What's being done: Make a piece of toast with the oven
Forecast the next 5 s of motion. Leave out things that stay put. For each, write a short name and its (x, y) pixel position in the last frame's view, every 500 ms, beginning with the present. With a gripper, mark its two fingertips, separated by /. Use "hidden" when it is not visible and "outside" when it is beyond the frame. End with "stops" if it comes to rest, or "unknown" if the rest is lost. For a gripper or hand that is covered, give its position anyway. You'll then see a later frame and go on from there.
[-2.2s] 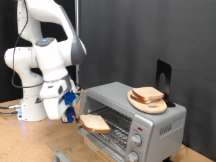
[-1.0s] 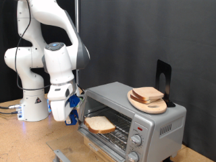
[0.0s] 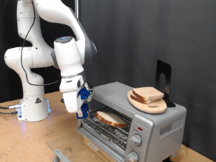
slice of bread: (111, 119) (109, 121) (107, 123) (107, 123) (108, 122) (113, 120) (118, 119) (117, 120) (116, 122) stops
spatula with blue grip block: (86, 112) (84, 113) (77, 116) (72, 116) (71, 114) (76, 111) (81, 109) (75, 109) (66, 106) (60, 100) (54, 94)
gripper: (82, 115)/(84, 111) (80, 116)/(82, 112) (73, 119)/(75, 114) (66, 120)/(69, 115) (66, 117)/(69, 112) (72, 114)/(75, 109) (77, 112)/(80, 108) (71, 113)/(73, 108) (59, 110)/(63, 105) (48, 104)/(53, 99) (46, 103)/(51, 98)

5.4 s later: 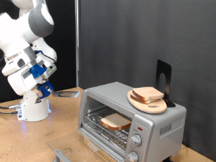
spatula with blue grip block: (49, 90) (60, 84) (75, 77) (93, 73) (105, 74) (107, 82) (107, 85) (107, 86) (108, 84) (107, 86) (108, 86)
gripper: (43, 95)/(48, 90) (45, 90)/(50, 85) (70, 81)/(73, 77) (89, 78)/(91, 74) (104, 77)/(104, 73) (104, 86)/(105, 82) (104, 89)/(106, 83) (105, 88)/(107, 82) (106, 86)/(107, 80) (105, 90)/(106, 84) (107, 89)/(108, 85)

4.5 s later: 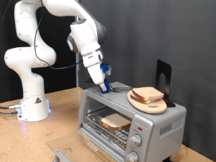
gripper: (105, 90)/(106, 84) (107, 89)/(108, 85) (109, 90)/(110, 86) (113, 86)/(114, 83) (113, 79)/(114, 74) (109, 75)/(110, 69) (93, 68)/(94, 61) (74, 67)/(75, 60) (64, 66)/(67, 58) (52, 65)/(61, 51) (51, 65)/(60, 47)

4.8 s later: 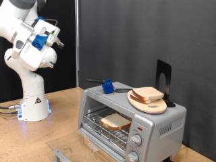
glass oven door with handle: (81, 151) (81, 151) (81, 151) (81, 151) (81, 151) (81, 151) (81, 151) (81, 151) (86, 143) (90, 135) (96, 128)
gripper: (54, 65)/(62, 49) (41, 72)/(50, 54) (26, 91)/(39, 71) (25, 94)/(37, 74) (24, 119)/(39, 102) (29, 137)/(43, 120) (34, 151)/(49, 134) (52, 151)/(64, 134) (59, 137)/(67, 118) (63, 121)/(69, 102) (76, 108)/(80, 88)

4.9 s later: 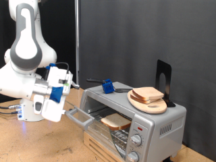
glass oven door with handle: (94, 129) (104, 124) stops
gripper: (73, 110)/(78, 91) (84, 99)/(88, 80) (78, 96)/(85, 78) (63, 97)/(71, 78) (59, 93)/(67, 73) (59, 108)/(70, 87) (66, 99)/(72, 77) (73, 110)/(81, 87) (89, 102)/(91, 78) (96, 110)/(100, 85) (102, 130)/(108, 105)

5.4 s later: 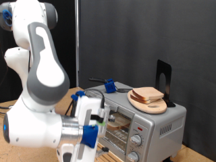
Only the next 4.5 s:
gripper: (107, 147)/(113, 122) outside/(115, 148) outside/(121, 160) outside/(135, 150) outside/(133, 148) outside/(132, 145) outside/(132, 145) outside/(129, 145) (127, 159)/(129, 135) outside/(131, 143)

